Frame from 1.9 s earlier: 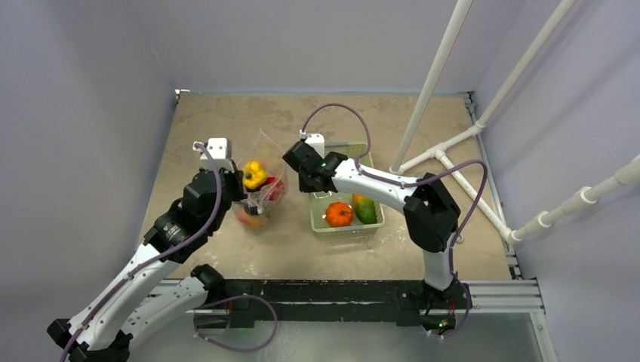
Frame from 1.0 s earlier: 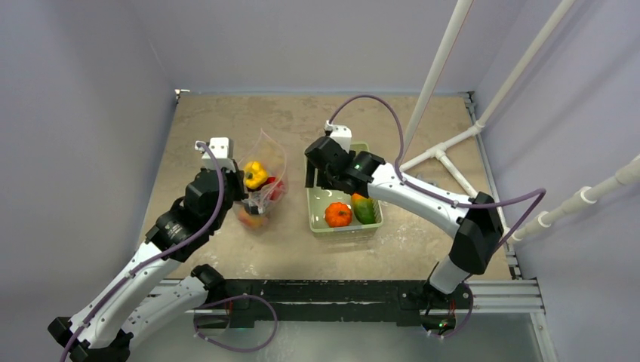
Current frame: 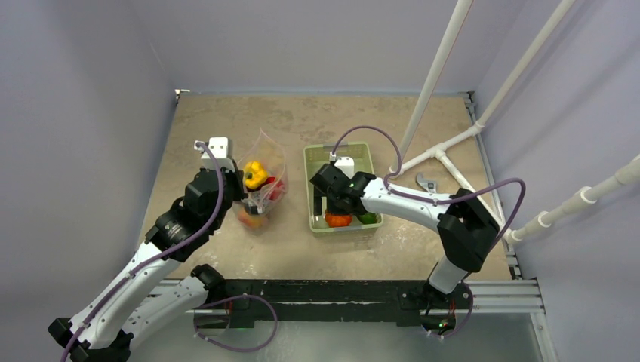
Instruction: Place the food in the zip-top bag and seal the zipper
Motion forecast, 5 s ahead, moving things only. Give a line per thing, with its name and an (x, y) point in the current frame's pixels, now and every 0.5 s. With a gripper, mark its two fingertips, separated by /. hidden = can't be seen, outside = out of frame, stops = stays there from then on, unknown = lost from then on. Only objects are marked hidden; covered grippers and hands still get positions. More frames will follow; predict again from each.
small orange pumpkin: (338, 215) (337, 215) (332, 202) (319, 173) (298, 142) (273, 150) (263, 155) (264, 168) (265, 177) stops
right gripper: (317, 215)/(351, 215) (321, 216)/(350, 216) (319, 204)/(345, 205) (308, 177)/(332, 179) (293, 153)/(312, 154) (269, 164)/(288, 163) (260, 169)/(279, 167) (264, 168)/(287, 167) (278, 174)/(302, 173) (310, 201)/(332, 203) (329, 203)/(354, 207)

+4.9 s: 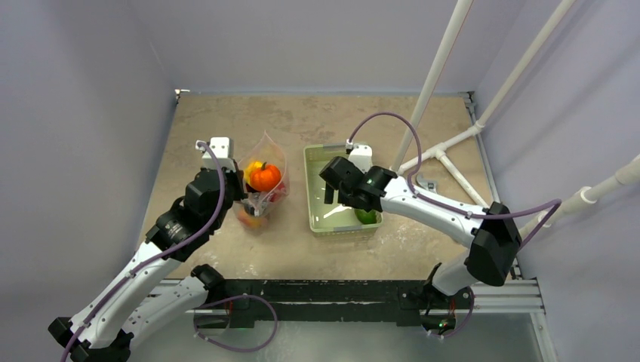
small orange pumpkin: (265, 177) (265, 177) (265, 177) (266, 177) (267, 177) (267, 177) (266, 178) (265, 178) (268, 183) (270, 189) (272, 192)
green and orange mango: (363, 207) (363, 207) (363, 207) (357, 201) (347, 193) (320, 176) (294, 159) (269, 151) (263, 172) (259, 188) (257, 193)
orange-pink peach: (252, 217) (252, 217) (252, 217) (252, 217) (252, 217) (252, 217) (252, 217) (252, 217) (249, 215) (244, 212) (241, 210)
right gripper: (328, 203)/(353, 207) (334, 205)/(364, 208) (337, 207)/(372, 209) (338, 199)/(367, 202) (333, 190)/(358, 195) (307, 172)/(330, 182) (281, 155)/(301, 169) (257, 146)/(277, 163) (251, 168)/(272, 182) (247, 188)/(269, 196) (252, 189)/(276, 195)

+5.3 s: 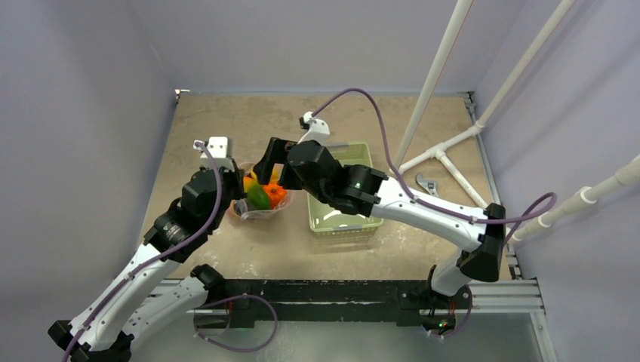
clear zip-top bag: (261, 190) (260, 188) (258, 186) (256, 184) (264, 181) (272, 182) stops
small orange pumpkin: (273, 192) (271, 190) (269, 188) (267, 186) (278, 182) (286, 181) stops
green and orange mango: (256, 194) (255, 194) (253, 194) (252, 194) (259, 193) (267, 194) (272, 195) stops
orange-pink peach: (241, 209) (241, 208) (241, 208) (241, 207) (270, 216) (285, 215) (292, 213) stops
dark purple fruit: (245, 206) (244, 206) (243, 205) (242, 205) (266, 209) (281, 208) (288, 207) stops
left gripper: (244, 195)/(241, 197) (243, 195)/(240, 197) (243, 196)/(240, 198) (242, 196)/(239, 198) (240, 194)/(238, 197) (248, 194)/(245, 202) (256, 193)/(252, 205) (261, 192)/(255, 204) stops
right gripper: (259, 181)/(285, 187) (269, 185)/(287, 190) (273, 188)/(284, 192) (277, 190)/(281, 194) (275, 165)/(281, 169) (276, 162)/(283, 167) (279, 159)/(291, 171) (286, 180)/(306, 199) (291, 209)/(303, 231) (298, 200)/(278, 225) (291, 201)/(276, 221)

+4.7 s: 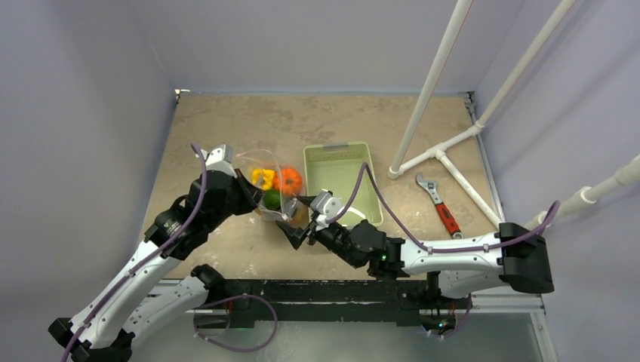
clear zip-top bag: (273, 186) (272, 187) (272, 187) (270, 190) (268, 204) (272, 233) (277, 263) (280, 278) (282, 266) (286, 264) (281, 254)
small orange pumpkin: (287, 181) (286, 182) (286, 183) (283, 187) (279, 202) (281, 227) (284, 252) (286, 264) (290, 252) (292, 250) (286, 239)
green and orange mango: (270, 199) (269, 200) (269, 200) (268, 205) (268, 223) (275, 250) (282, 278) (286, 292) (287, 280) (291, 277) (285, 267)
yellow bell pepper: (262, 179) (261, 180) (261, 180) (258, 185) (254, 201) (256, 234) (258, 266) (260, 283) (262, 271) (265, 268) (261, 256)
orange-pink peach: (297, 214) (295, 212) (293, 211) hidden hidden hidden hidden (324, 295) (328, 284) (331, 283) (324, 267)
dark purple fruit: (287, 207) (286, 207) (285, 207) (284, 207) hidden hidden hidden (314, 289) (317, 278) (320, 277) (314, 264)
left gripper: (263, 193)/(258, 204) (263, 193)/(258, 204) (263, 193)/(258, 204) (256, 182)/(251, 196) (246, 161)/(240, 184) (261, 181)/(256, 209) (277, 200)/(272, 234) (287, 215)/(283, 252) (289, 222)/(283, 259) (288, 219)/(287, 251) (286, 227)/(285, 239)
right gripper: (297, 197)/(276, 222) (287, 204)/(275, 220) (279, 209)/(275, 217) (275, 209)/(272, 213) (274, 208)/(271, 213) (278, 224)/(275, 229) (282, 241)/(279, 246) (284, 250)/(282, 255) (286, 243)/(284, 248) (288, 236)/(286, 241) (288, 231)/(286, 236)

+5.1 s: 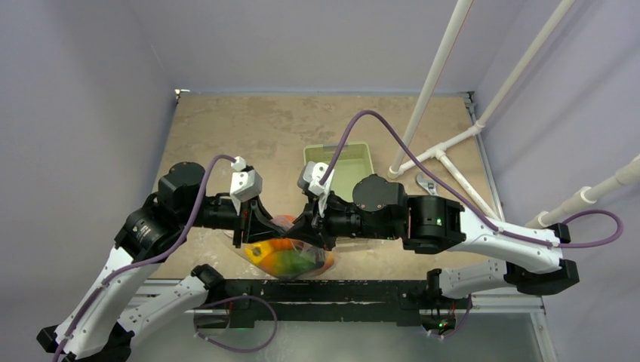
green and orange mango: (283, 263) (283, 266) (287, 260) (287, 260) (287, 262) (288, 263) (289, 264) (290, 266) (292, 266) (293, 268) (298, 267)
yellow bell pepper: (259, 252) (256, 254) (259, 248) (258, 249) (257, 250) (259, 252) (262, 255) (265, 258) (267, 258) (266, 260) (272, 258)
orange-pink peach: (321, 260) (321, 270) (326, 262) (326, 262) (325, 263) (327, 264) (330, 265) (333, 267) (334, 266) (334, 268) (339, 269)
dark purple fruit: (311, 259) (313, 265) (317, 259) (318, 259) (317, 260) (318, 261) (320, 263) (322, 265) (324, 264) (324, 266) (329, 265)
left gripper: (286, 231)/(284, 235) (285, 228)/(283, 231) (287, 222)/(285, 226) (286, 221)/(284, 225) (284, 221)/(283, 225) (286, 214)/(285, 226) (289, 207)/(286, 226) (291, 202)/(288, 227) (293, 211)/(291, 223) stops
right gripper: (287, 230)/(285, 235) (299, 215)/(292, 238) (295, 210)/(288, 232) (291, 207)/(286, 223) (296, 209)/(285, 218) (293, 213)/(285, 220) (291, 217)/(286, 223) stops

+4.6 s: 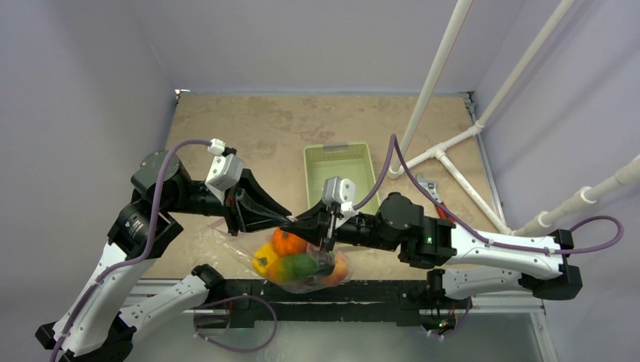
clear zip-top bag: (285, 255) (293, 253) (302, 250) (312, 239) (316, 226) (303, 218) (289, 213) (273, 225) (257, 237) (262, 242) (267, 247)
small orange pumpkin: (289, 241) (296, 239) (303, 236) (310, 227) (311, 217) (300, 210) (288, 205) (270, 216) (252, 227) (261, 229) (270, 231)
green and orange mango: (293, 268) (300, 266) (306, 263) (313, 253) (316, 242) (311, 233) (304, 227) (286, 237) (268, 248) (276, 251) (284, 254)
yellow bell pepper: (266, 260) (274, 258) (281, 254) (287, 245) (288, 236) (280, 233) (270, 233) (250, 243) (231, 254) (238, 254) (246, 255)
orange-pink peach: (334, 269) (341, 269) (348, 267) (352, 259) (352, 245) hidden hidden hidden (279, 255) hidden hidden
dark purple fruit: (324, 266) (331, 265) (338, 262) (343, 253) (344, 240) hidden hidden hidden hidden hidden hidden
left gripper: (293, 214)/(291, 221) (292, 213)/(290, 220) (289, 212)/(288, 218) (280, 209)/(280, 214) (269, 205)/(269, 210) (253, 206)/(254, 211) (239, 208)/(240, 212) (232, 211)/(234, 216) (226, 214)/(228, 219) (239, 213)/(241, 219) (252, 212)/(254, 218)
right gripper: (286, 223)/(283, 227) (291, 220)/(288, 224) (297, 214)/(294, 219) (308, 199)/(305, 203) (315, 186)/(312, 189) (320, 176)/(317, 179) (324, 166)/(320, 172) (320, 163)/(308, 184) (316, 160)/(296, 196) (297, 177)/(284, 208) (277, 193)/(271, 220)

